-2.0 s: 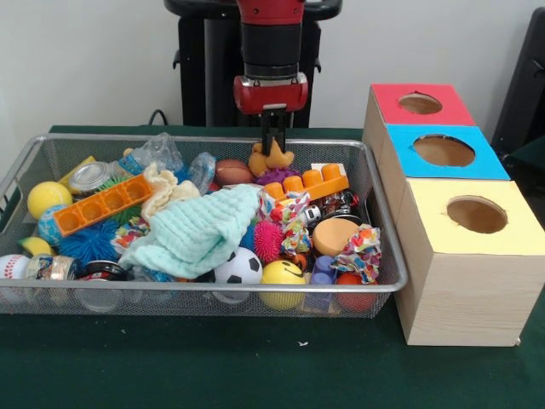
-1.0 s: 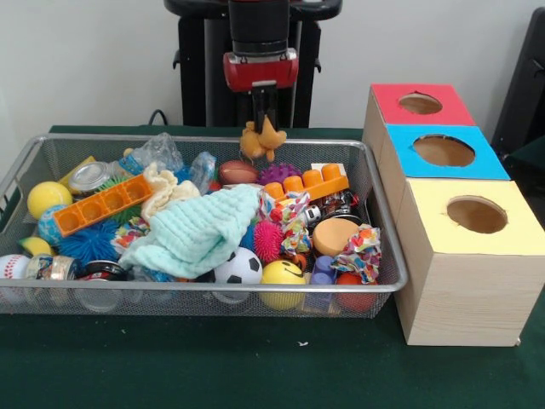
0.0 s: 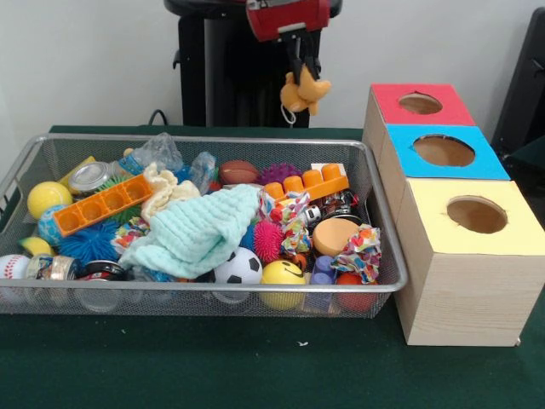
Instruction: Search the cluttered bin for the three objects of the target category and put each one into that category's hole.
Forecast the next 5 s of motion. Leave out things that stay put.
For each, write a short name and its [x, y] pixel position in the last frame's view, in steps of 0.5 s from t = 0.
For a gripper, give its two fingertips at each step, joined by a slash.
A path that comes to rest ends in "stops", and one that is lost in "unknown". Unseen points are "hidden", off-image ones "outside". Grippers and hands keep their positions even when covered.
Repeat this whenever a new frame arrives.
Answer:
small tan teddy bear: [304, 91] [348, 75] [382, 67] [409, 72] [424, 78] [423, 78] [419, 78] stops
gripper: [306, 80]/[306, 80] [348, 65]/[348, 65] [378, 55]/[378, 55] [414, 63]/[414, 63] [432, 70]/[432, 70] [427, 70]/[427, 70] [422, 69]/[422, 69] stops

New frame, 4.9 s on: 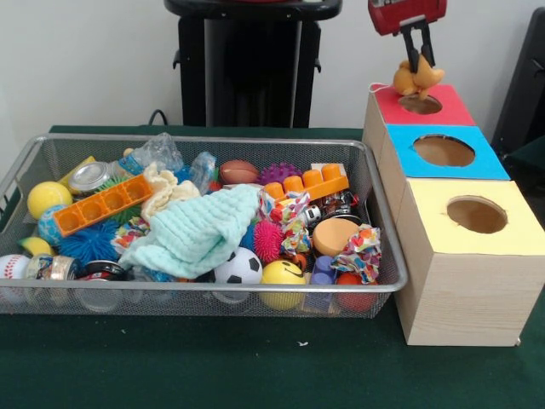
small tan teddy bear: [416, 78] [420, 73] [422, 65] [424, 65] [425, 71] [424, 77] [425, 79] [425, 79] [426, 78] [429, 78] [431, 83]
gripper: [420, 68]/[420, 68] [423, 64]/[423, 64] [425, 55]/[425, 55] [428, 54]/[428, 54] [428, 61]/[428, 61] [427, 68]/[427, 68] [427, 69]/[427, 69] [428, 70]/[428, 70] [429, 68]/[429, 68] [432, 67]/[432, 67] [435, 71]/[434, 71]

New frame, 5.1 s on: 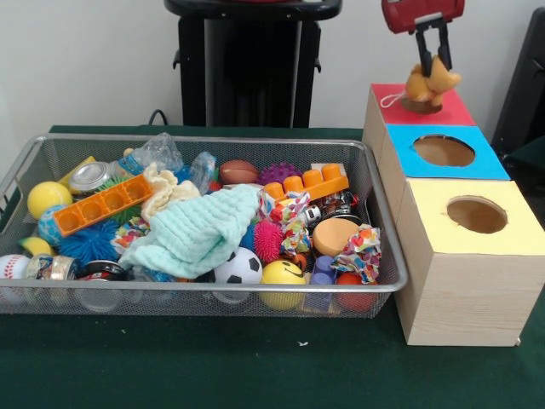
small tan teddy bear: [431, 84] [430, 98] stops
gripper: [435, 70]/[434, 70] [446, 68]/[417, 76] [443, 68]/[415, 75] [433, 62]/[405, 69] [419, 66]/[419, 66] [421, 66]/[421, 66] [417, 70]/[417, 70] [430, 72]/[430, 72] [452, 68]/[452, 68] [445, 72]/[445, 72] [441, 72]/[441, 72]

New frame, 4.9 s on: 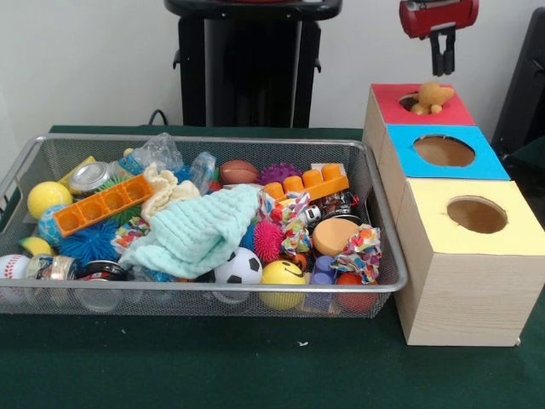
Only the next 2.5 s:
gripper: [441, 72]/[441, 72] [430, 76]/[430, 76] [429, 80]/[429, 80] [426, 83]/[426, 83] [418, 92]/[418, 92] [400, 94]/[400, 94]

